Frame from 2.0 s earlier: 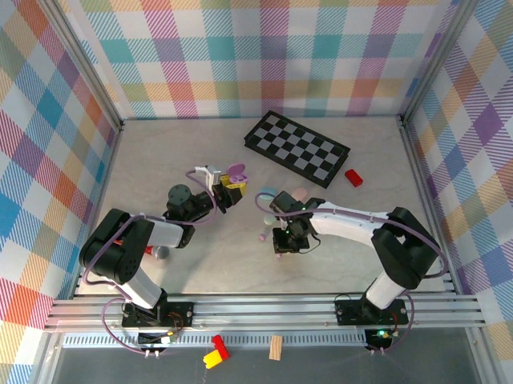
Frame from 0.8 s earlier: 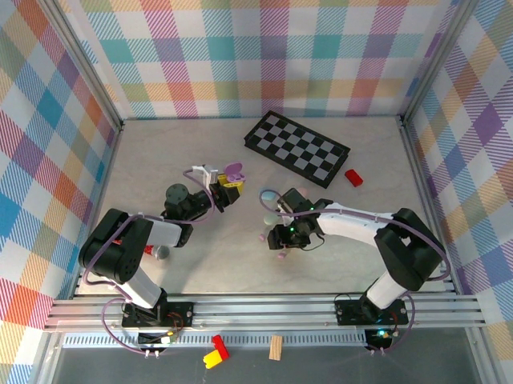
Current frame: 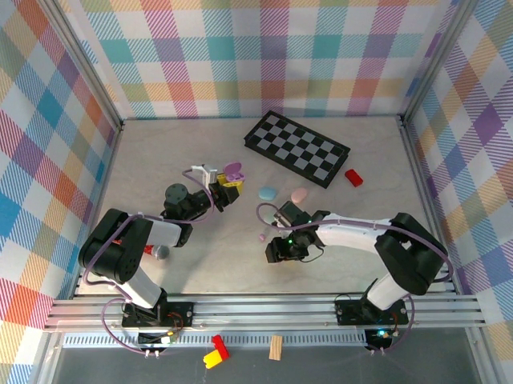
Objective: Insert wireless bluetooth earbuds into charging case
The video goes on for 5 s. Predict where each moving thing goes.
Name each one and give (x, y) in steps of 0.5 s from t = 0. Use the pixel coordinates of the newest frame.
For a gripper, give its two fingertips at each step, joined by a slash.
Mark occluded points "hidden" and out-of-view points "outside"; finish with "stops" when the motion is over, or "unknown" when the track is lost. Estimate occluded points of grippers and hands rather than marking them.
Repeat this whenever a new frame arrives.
purple charging case: (233, 172) (220, 168) (200, 162) (202, 163) (204, 164) (231, 178) (255, 191) hidden hidden hidden (266, 194)
robot's left gripper: (237, 176)/(242, 181) (224, 171)/(229, 175) (204, 165)/(211, 168) (205, 166)/(211, 170) (209, 168)/(215, 172) (232, 178)/(237, 184) (260, 192)/(264, 201) (273, 197)/(277, 206) (272, 194)/(276, 203) stops
robot's right gripper: (271, 256)/(283, 254) (270, 251)/(282, 246) (272, 256)/(278, 250) (275, 257)/(280, 252) (276, 256)/(279, 252) (281, 221)/(286, 219) (271, 202)/(275, 202) (264, 194)/(268, 194) (265, 192)/(269, 192) (262, 191)/(269, 192) (264, 188)/(275, 188)

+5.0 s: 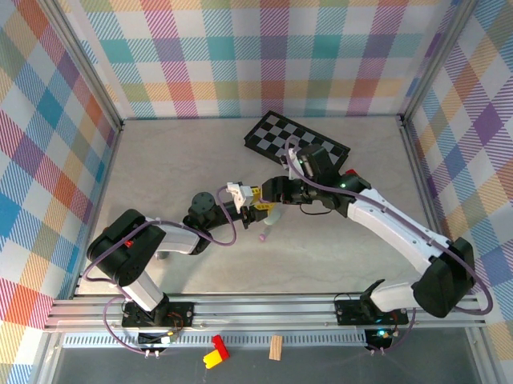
purple charging case: (266, 194) (242, 174) (224, 171) (218, 172) (217, 172) (217, 172) (217, 172) (218, 172) (218, 172) (220, 172) (228, 178)
purple earbud: hidden (244, 177) (225, 174) (220, 175) (219, 175) (219, 175) (219, 175) (220, 175) (220, 175) (221, 175) (228, 182)
robot's left gripper: (271, 193)/(275, 202) (243, 174)/(248, 182) (227, 172)/(234, 179) (219, 174)/(225, 180) (219, 174)/(226, 180) (219, 174)/(226, 180) (219, 174)/(226, 180) (220, 174)/(226, 180) (220, 173)/(226, 180) (220, 173)/(226, 179) (231, 180)/(236, 188)
robot's right gripper: (264, 188)/(275, 188) (274, 212)/(285, 212) (260, 231)/(272, 231) (245, 219)/(257, 219) (246, 224)/(257, 223) (254, 235)/(265, 234) (258, 242)/(269, 240) (253, 234)/(264, 233) (256, 240)/(263, 239) (259, 241)/(263, 240) (266, 219)/(271, 218)

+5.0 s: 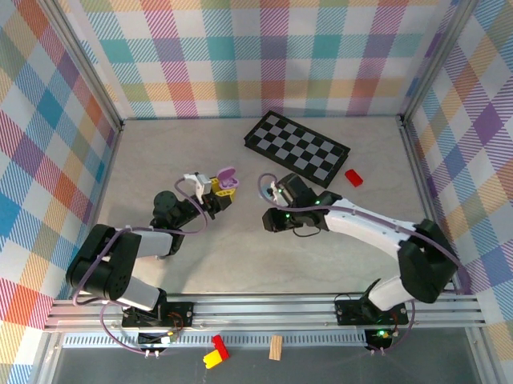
purple charging case: (228, 178) (252, 193) (259, 197) (260, 198) (260, 197) (261, 198) (263, 198) (269, 198) (270, 195) (271, 193) (285, 213)
purple earbud: (228, 182) (252, 196) (257, 199) (258, 200) (258, 200) (260, 200) hidden hidden hidden hidden hidden
robot's left gripper: (231, 180)/(236, 188) (255, 196)/(258, 204) (263, 200)/(265, 209) (265, 201)/(267, 210) (265, 201)/(267, 209) (265, 200)/(267, 209) (266, 198)/(268, 206) (272, 196)/(274, 205) (276, 190)/(278, 200) (276, 189)/(279, 202) (265, 196)/(272, 224)
robot's right gripper: (266, 220)/(271, 218) (269, 195)/(274, 192) (268, 194)/(273, 191) (267, 195)/(271, 192) (265, 197)/(271, 192) (266, 179)/(274, 174) (265, 184)/(271, 181) (275, 184)/(288, 187) (271, 187)/(275, 193) (274, 188)/(275, 191) (290, 202)/(293, 206)

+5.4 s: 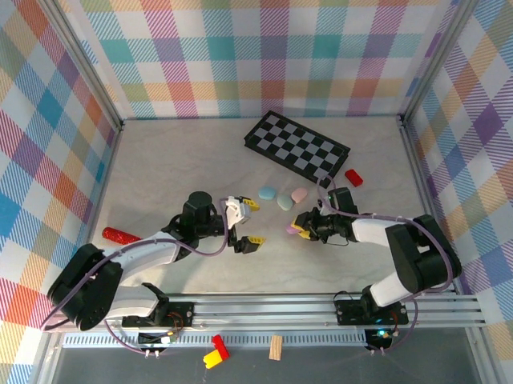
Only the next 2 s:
robot's left gripper: (259, 208)/(265, 238) (241, 200)/(252, 226) (177, 189)/(205, 198) (171, 192)/(198, 196) (166, 182)/(193, 183)
robot's right gripper: (295, 223)/(299, 227) (308, 212)/(326, 224) (331, 186)/(360, 186) (337, 187)/(364, 184) (342, 184)/(368, 184)

